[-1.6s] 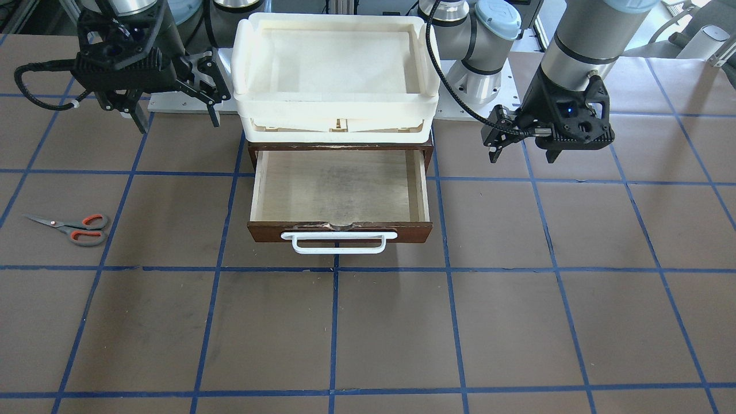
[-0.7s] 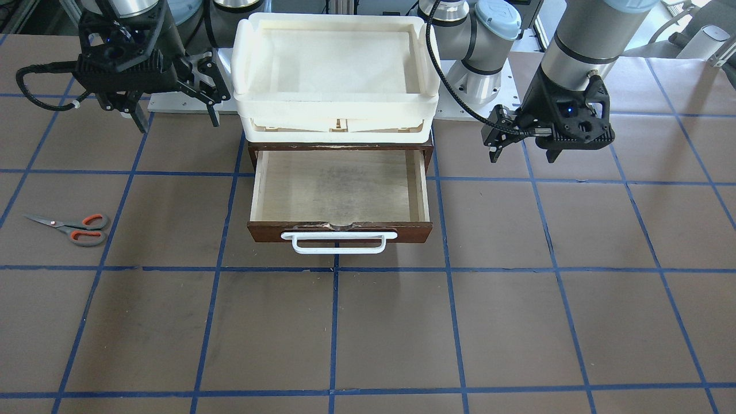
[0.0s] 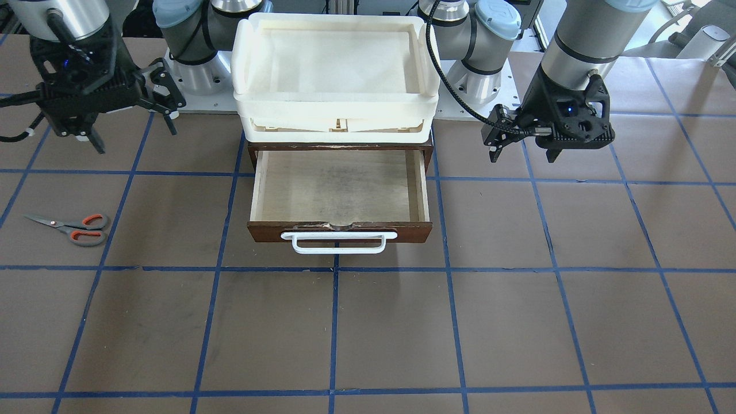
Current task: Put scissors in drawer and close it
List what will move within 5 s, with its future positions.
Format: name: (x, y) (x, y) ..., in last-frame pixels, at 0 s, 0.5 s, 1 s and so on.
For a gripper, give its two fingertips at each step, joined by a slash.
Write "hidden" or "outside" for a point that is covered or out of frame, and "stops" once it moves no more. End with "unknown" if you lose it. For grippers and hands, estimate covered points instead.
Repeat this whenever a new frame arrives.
orange and grey scissors: (74, 228) (74, 228) (74, 228) (74, 228) (74, 228) (74, 228) (74, 228) (74, 228) (67, 227) (58, 227) (49, 227)
robot's right gripper: (189, 139)/(130, 157) (113, 141)/(64, 174) (81, 152)/(50, 189) (84, 182)/(60, 217) (99, 198)/(80, 232) (103, 201)/(88, 233) (102, 204)/(91, 231) (103, 205)/(94, 229) (103, 207)/(95, 226) (100, 211)/(95, 222) (79, 213)/(74, 225)

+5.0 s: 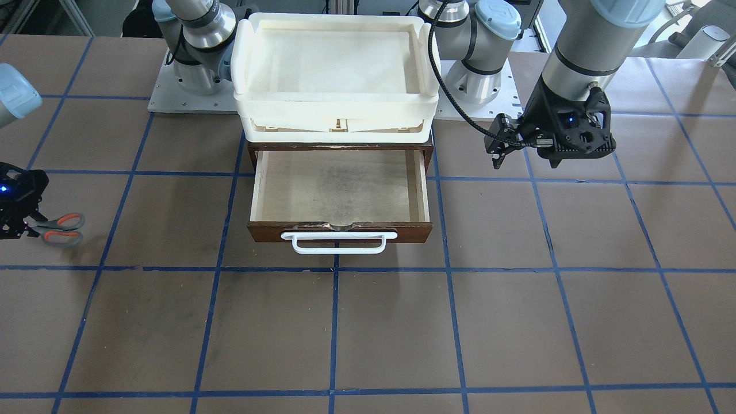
orange and grey scissors: (48, 227) (33, 207) (18, 189) (133, 173) (272, 154) (324, 167) (341, 182) (344, 190) (346, 196) (348, 196) (350, 203)
robot's right gripper: (77, 213)/(72, 225) (31, 205)/(25, 219) (53, 189)/(48, 205) (160, 171)/(156, 187) (274, 149)/(272, 164) (332, 158)/(331, 173) (348, 172)/(347, 186) (352, 178)/(351, 192) (353, 182)/(352, 196) (354, 183)/(353, 197) (359, 175)/(358, 199)

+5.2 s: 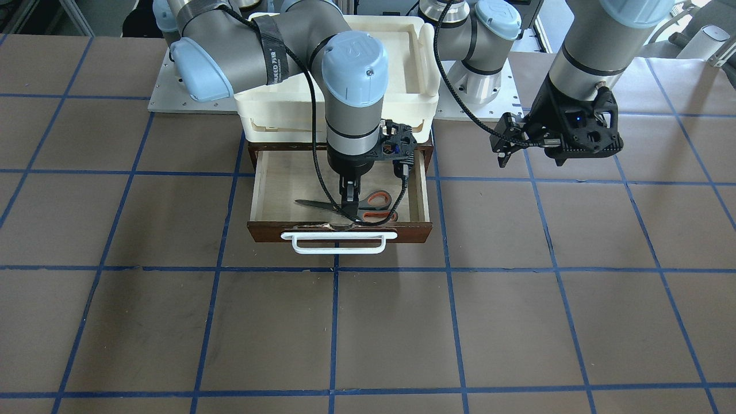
robot's left gripper: (562, 153)/(509, 157) (569, 168)/(515, 172) (556, 206)/(502, 208) (511, 239)/(456, 241) (464, 269)/(413, 272) (424, 278)/(377, 282) (408, 269)/(363, 275) (409, 253)/(365, 259) (412, 242)/(367, 248) (415, 231)/(371, 237) (418, 221)/(374, 228)
robot's right gripper: (359, 168)/(358, 203) (349, 168)/(344, 209) (283, 161)/(257, 203) (238, 144)/(188, 176) (232, 131)/(173, 146) (230, 130)/(170, 139) (230, 131)/(170, 137) stops

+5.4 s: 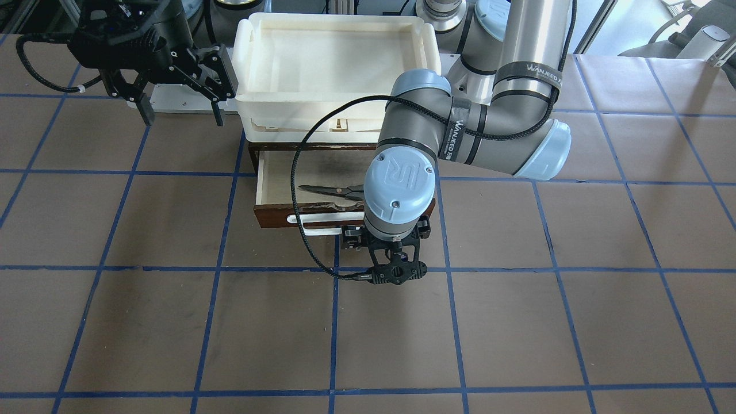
orange and grey scissors: (353, 192) (353, 187) (353, 183) (353, 178) (353, 173) (353, 169) hidden hidden hidden hidden hidden
wooden drawer with white handle: (344, 186) (343, 182) (343, 179) (343, 175) (342, 171) (342, 168) (342, 165) (342, 163) stops
robot's left gripper: (414, 226)/(370, 233) (411, 219)/(368, 228) (413, 209)/(371, 219) (414, 200)/(372, 209) (414, 192)/(372, 202) (415, 184)/(373, 194) (416, 179)/(375, 189) (416, 176)/(375, 186) (416, 168)/(375, 178) stops

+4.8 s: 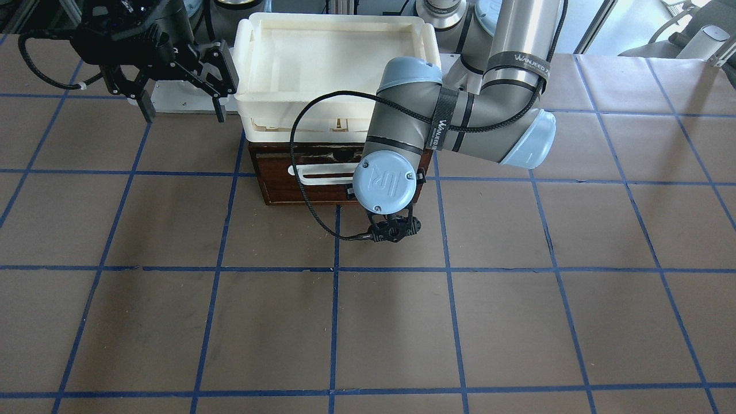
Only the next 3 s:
robot's left gripper: (416, 166)/(375, 176) (419, 172)/(377, 182) (449, 201)/(402, 213) (533, 221)/(475, 224) (605, 201)/(541, 202) (589, 168)/(529, 171) (576, 163)/(517, 164)

